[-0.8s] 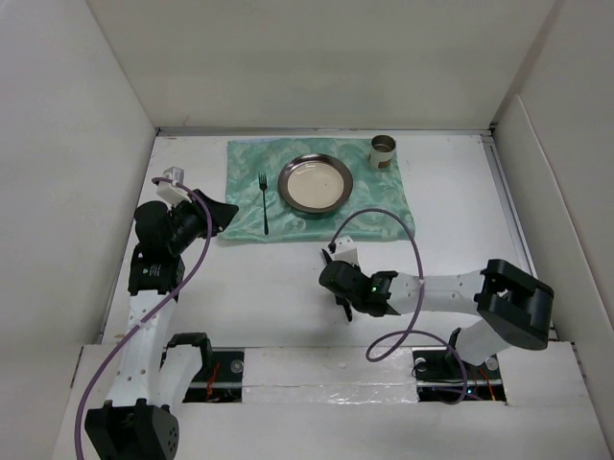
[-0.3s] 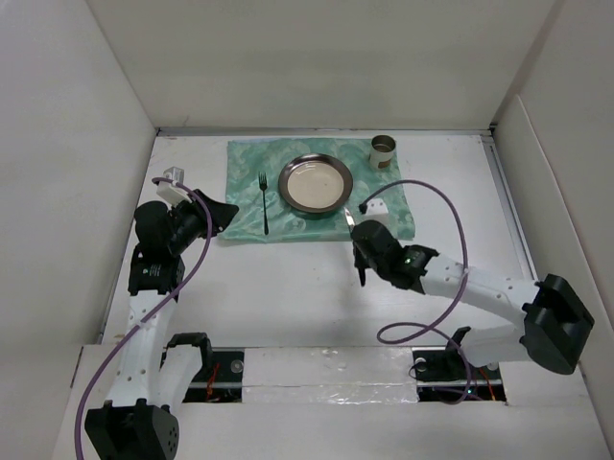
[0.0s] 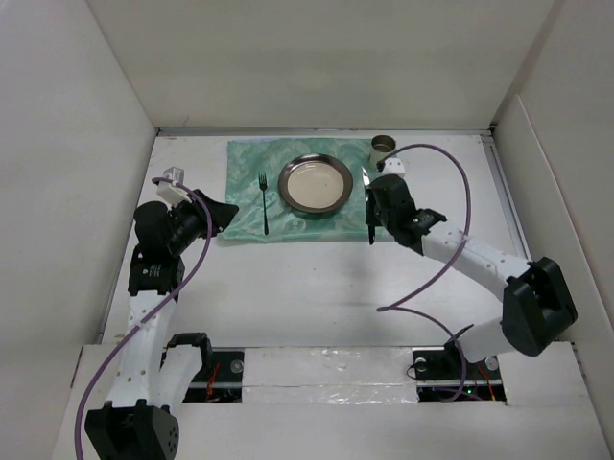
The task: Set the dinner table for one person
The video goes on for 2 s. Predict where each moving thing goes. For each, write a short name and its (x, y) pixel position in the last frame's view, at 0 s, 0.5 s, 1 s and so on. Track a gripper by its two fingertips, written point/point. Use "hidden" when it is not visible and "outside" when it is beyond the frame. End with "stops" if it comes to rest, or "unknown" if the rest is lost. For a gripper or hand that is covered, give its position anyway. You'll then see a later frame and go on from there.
table knife: (368, 206) (367, 189) stops
robot's right gripper: (369, 209)/(371, 209) (370, 189)/(372, 189) (368, 191)/(370, 191) (366, 194)/(377, 194) (396, 156)/(429, 159)

